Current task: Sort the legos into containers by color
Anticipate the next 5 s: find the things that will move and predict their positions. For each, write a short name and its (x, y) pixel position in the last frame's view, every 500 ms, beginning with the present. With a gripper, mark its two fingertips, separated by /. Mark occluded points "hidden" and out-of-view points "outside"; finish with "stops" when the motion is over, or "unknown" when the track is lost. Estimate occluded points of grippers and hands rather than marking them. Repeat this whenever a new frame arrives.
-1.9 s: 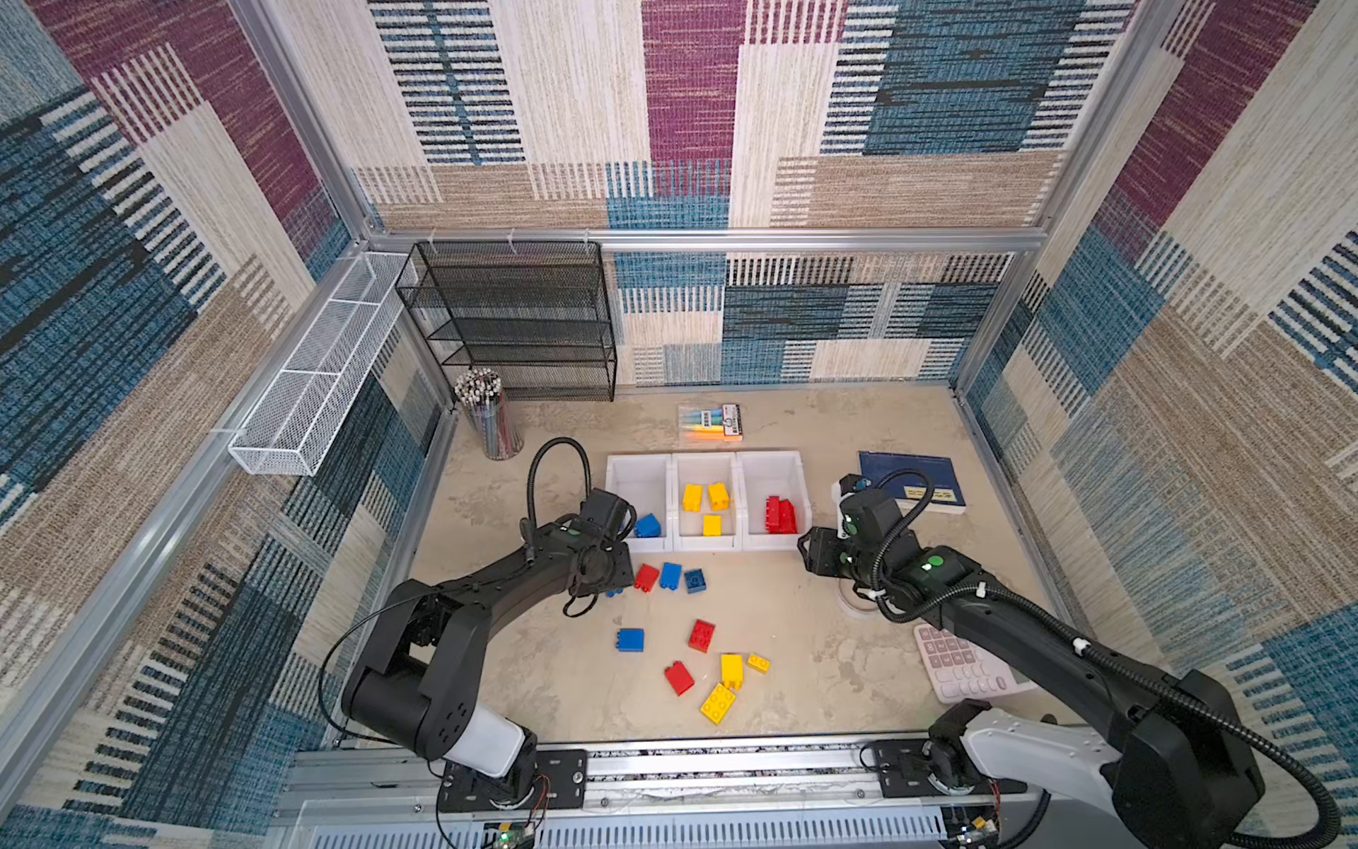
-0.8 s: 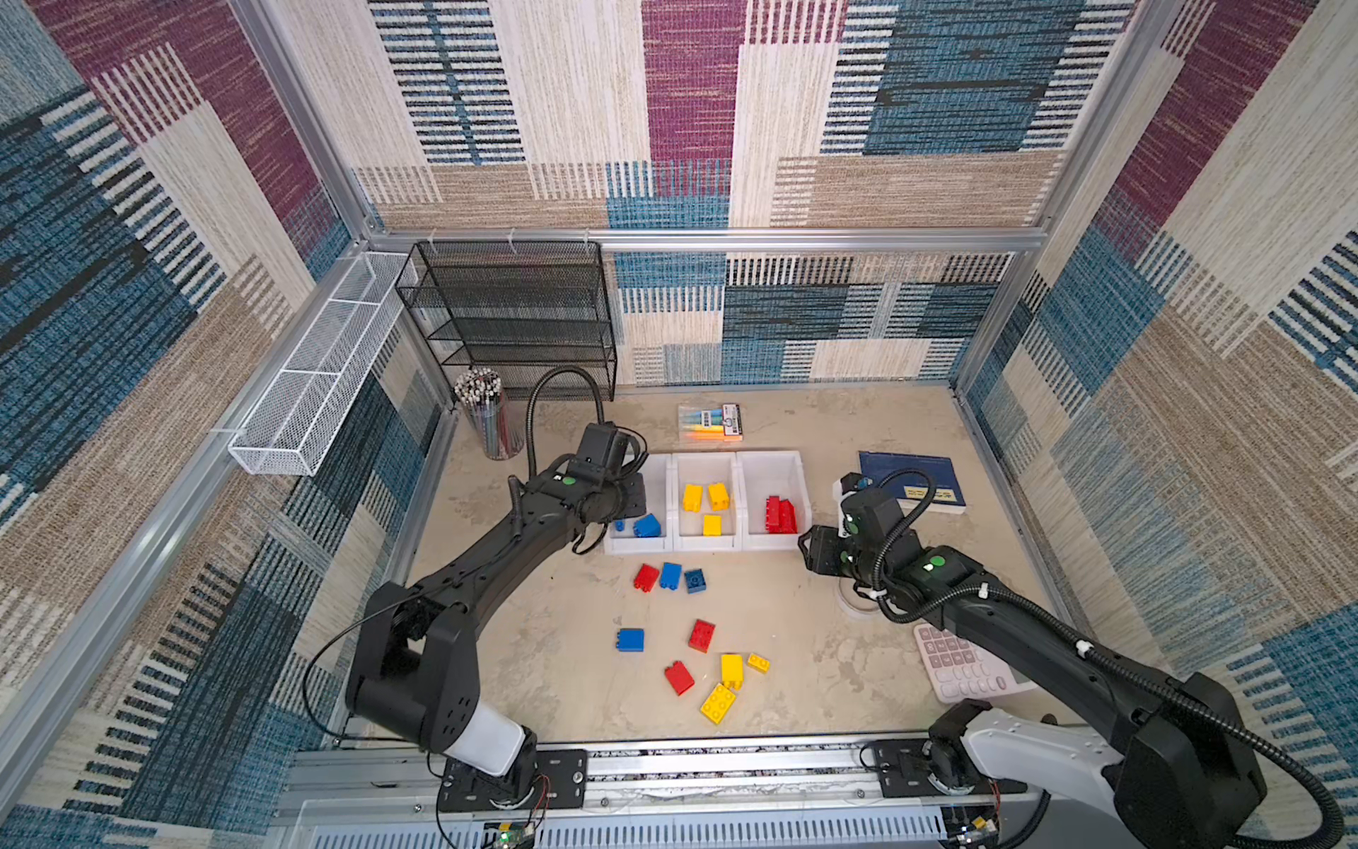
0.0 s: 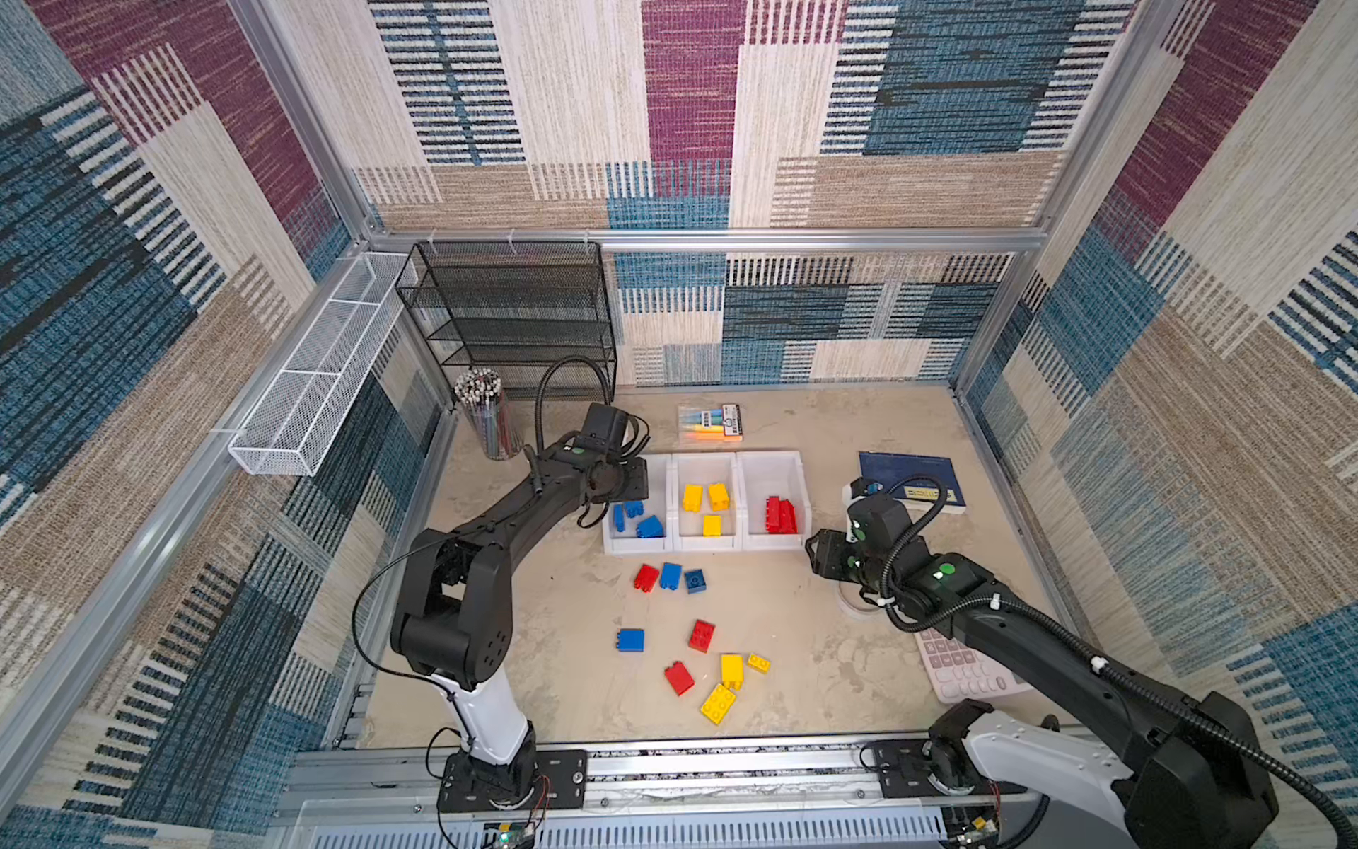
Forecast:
dark blue lego brick: (696, 579) (696, 579) (696, 579) (696, 579) hidden hidden hidden hidden hidden (654, 488) (654, 488)
robot's left gripper: (619, 487)/(647, 484) (602, 502)/(632, 499) (583, 551)/(614, 544) (577, 578)/(607, 568) (573, 597)/(603, 586) (571, 607)/(601, 595) (571, 608)/(600, 596) (571, 614)/(600, 602) (571, 620)/(601, 607) (579, 627)/(609, 615) (600, 632)/(633, 627)
robot's right gripper: (806, 544)/(833, 549) (804, 549)/(832, 553) (781, 558)/(808, 560) (710, 570)/(737, 565) (675, 578)/(702, 569) (689, 583)/(706, 577) (672, 553)/(689, 547) (635, 491)/(652, 484) (631, 497)/(665, 483) (666, 507)/(701, 494) (703, 519)/(741, 513)

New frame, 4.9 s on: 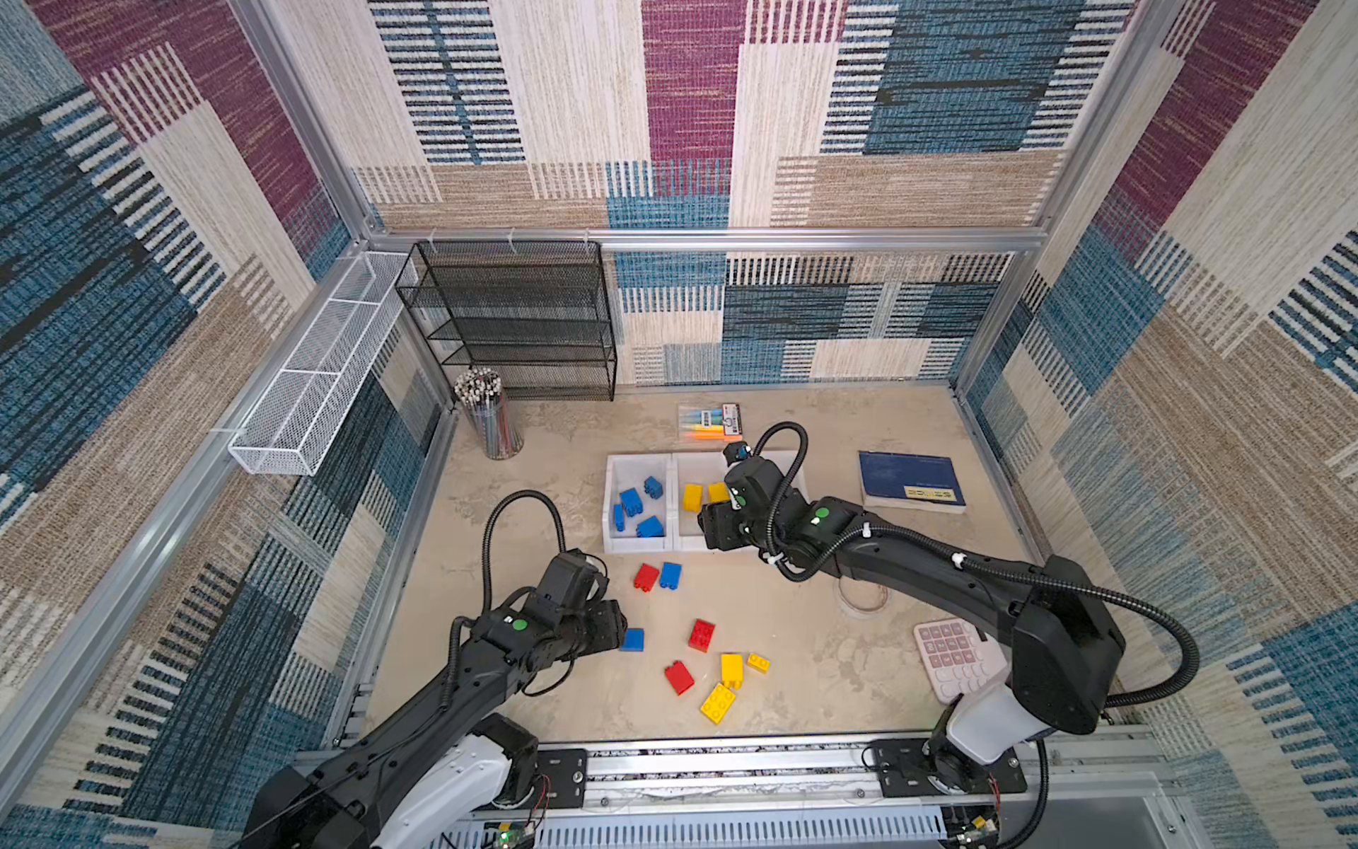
blue lego brick: (630, 639) hidden hidden hidden hidden hidden (643, 512) stops
robot's left gripper: (594, 632)/(626, 625) (609, 634)/(644, 632) (615, 635)/(647, 636) (621, 635)/(645, 636) (631, 548)/(654, 548) (631, 500)/(653, 499) (624, 498)/(654, 497) (602, 528)/(634, 525) (583, 576)/(615, 568) (579, 593)/(610, 583) (580, 600)/(611, 589)
robot's right gripper: (700, 519)/(737, 512) (707, 521)/(745, 515) (709, 523)/(747, 518) (714, 526)/(752, 520) (721, 521)/(759, 517) (747, 529)/(787, 527) (754, 534)/(794, 533) (745, 557)/(783, 554) (701, 611)/(738, 600) (684, 632)/(721, 618) (690, 638)/(723, 626)

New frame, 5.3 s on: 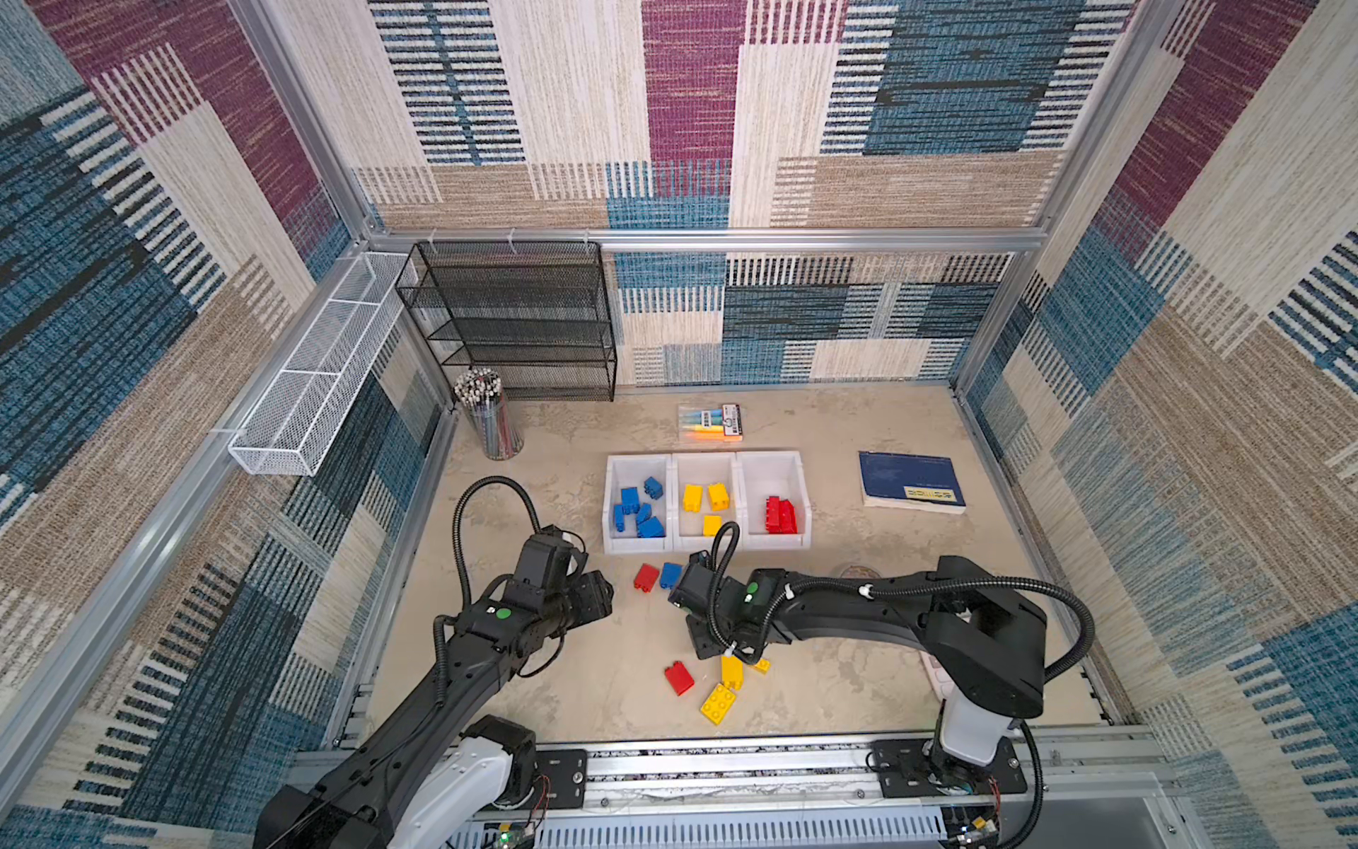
robot's left gripper: (580, 602)/(611, 590) (580, 602)/(611, 590) (586, 605)/(617, 593) (596, 617)/(627, 607) (652, 625)/(685, 626) (709, 648)/(742, 659) (721, 667)/(750, 679) (730, 669)/(748, 677) (735, 626)/(753, 633) (720, 524)/(737, 528) (697, 490)/(714, 493)
robot's right gripper: (696, 638)/(721, 630) (698, 627)/(715, 621) (755, 497)/(772, 495) (745, 488)/(779, 485) (768, 502)/(806, 501) (788, 520)/(826, 522) (792, 526)/(831, 529) (797, 530)/(836, 533) (802, 526)/(841, 529) (807, 524)/(847, 527) (813, 528)/(853, 531)

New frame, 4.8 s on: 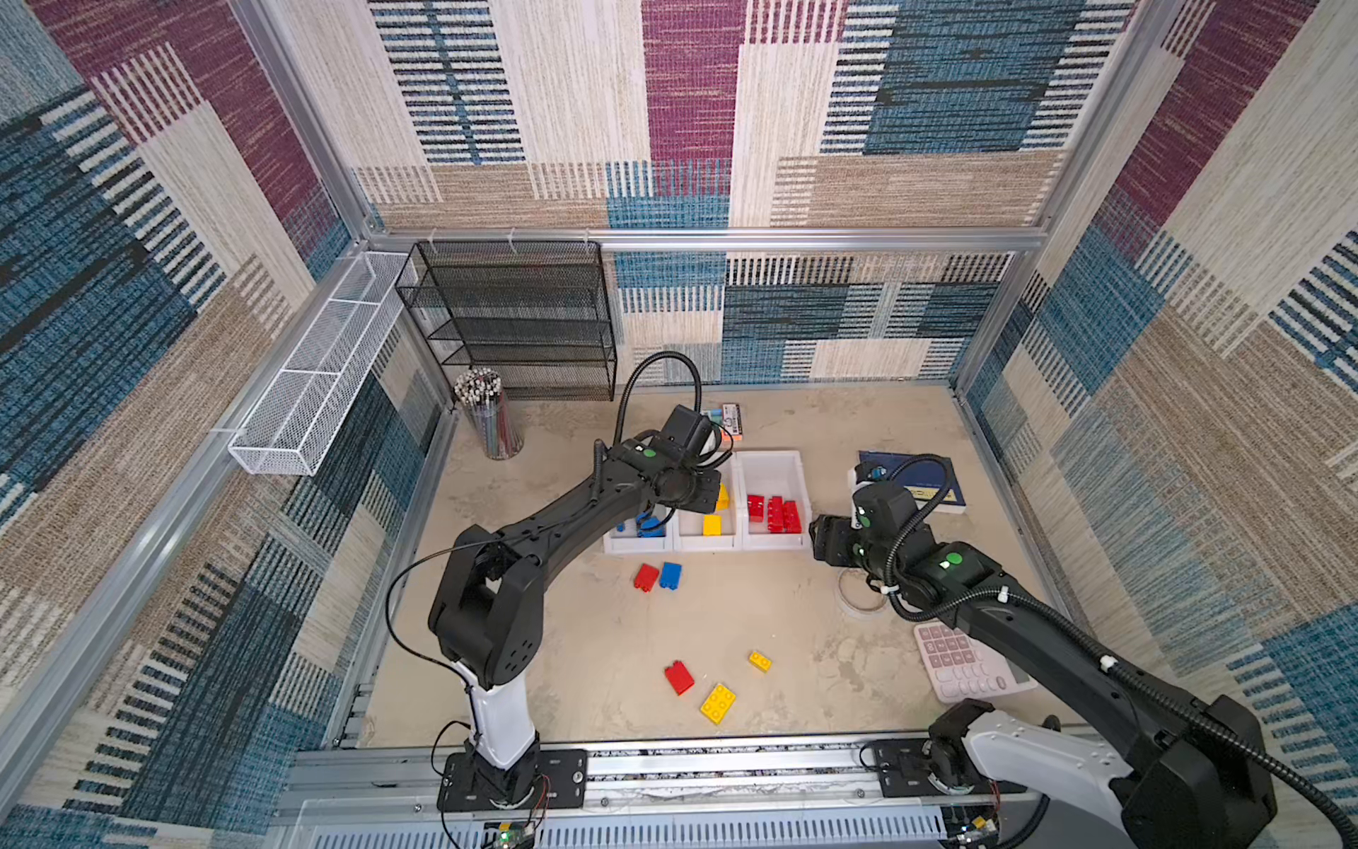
small yellow lego brick: (757, 662) (757, 662) (757, 662) (757, 662) (757, 662) hidden hidden hidden hidden (721, 512) (721, 512)
robot's left gripper: (698, 495)/(715, 498) (698, 494)/(714, 497) (682, 492)/(711, 497) (630, 535)/(661, 537) (614, 571)/(645, 569) (609, 584)/(640, 580) (608, 586)/(640, 581) (608, 588)/(640, 583) (609, 601)/(639, 597) (616, 610)/(645, 607) (656, 631)/(686, 641)
robot's right gripper: (811, 527)/(851, 531) (814, 530)/(854, 534) (814, 534)/(854, 538) (783, 585)/(820, 583) (752, 637)/(786, 628) (746, 668)/(770, 658) (749, 663)/(757, 659) (726, 574)/(734, 571) (710, 496)/(718, 493) (704, 489)/(732, 483) (749, 491)/(781, 489)

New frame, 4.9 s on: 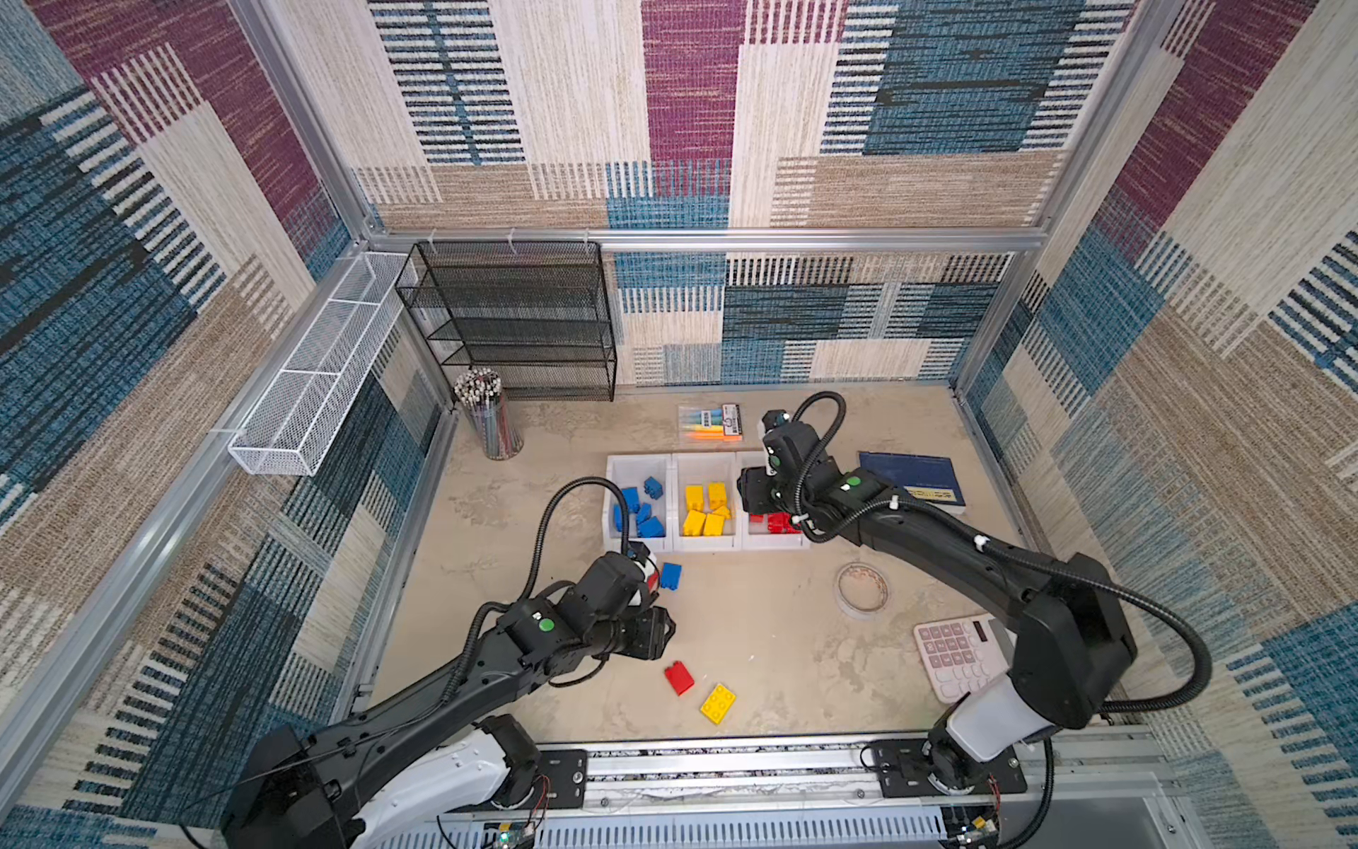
yellow lego brick: (717, 703) (717, 703) (717, 703) (717, 703) hidden hidden (709, 509) stops
robot's left gripper: (644, 624)/(674, 630) (699, 666)/(728, 687) (713, 686)/(740, 710) (718, 693)/(736, 708) (737, 614)/(753, 627) (708, 485)/(723, 491) (704, 477)/(731, 487) (654, 492)/(683, 498) (591, 548)/(624, 546) (574, 587)/(606, 579) (565, 605)/(597, 596)
robot's right gripper: (737, 485)/(768, 482) (788, 506)/(821, 508) (796, 515)/(829, 517) (802, 517)/(835, 521) (810, 511)/(843, 516) (818, 514)/(850, 518) (819, 517)/(855, 521) (810, 525)/(844, 528) (737, 552)/(771, 547) (660, 566)/(694, 556) (632, 578)/(662, 560)

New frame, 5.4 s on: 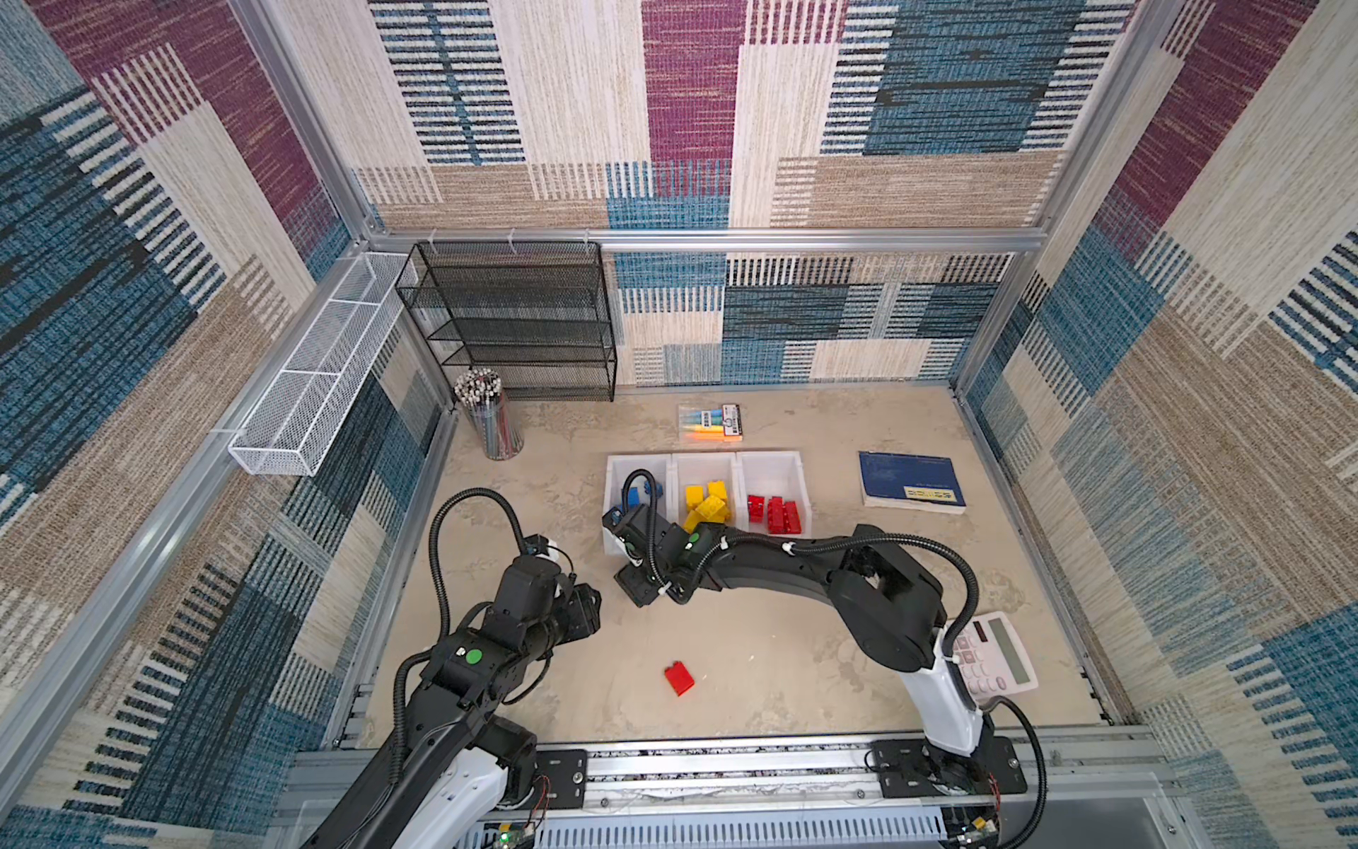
robot's left gripper: (567, 606)/(599, 596) (567, 605)/(599, 595) (567, 605)/(599, 596) (571, 608)/(602, 599) (586, 622)/(617, 615) (610, 641)/(641, 641) (654, 653)/(685, 666) (673, 666)/(701, 688) (678, 667)/(697, 684) (747, 545)/(767, 558) (761, 474)/(786, 486)
robot's right gripper: (623, 585)/(649, 560) (631, 589)/(654, 565) (636, 585)/(651, 569) (711, 516)/(732, 506) (755, 489)/(783, 485) (758, 480)/(792, 476) (776, 502)/(812, 501) (782, 509)/(819, 509) (786, 509)/(823, 509) (816, 491)/(854, 494) (835, 508)/(875, 512)

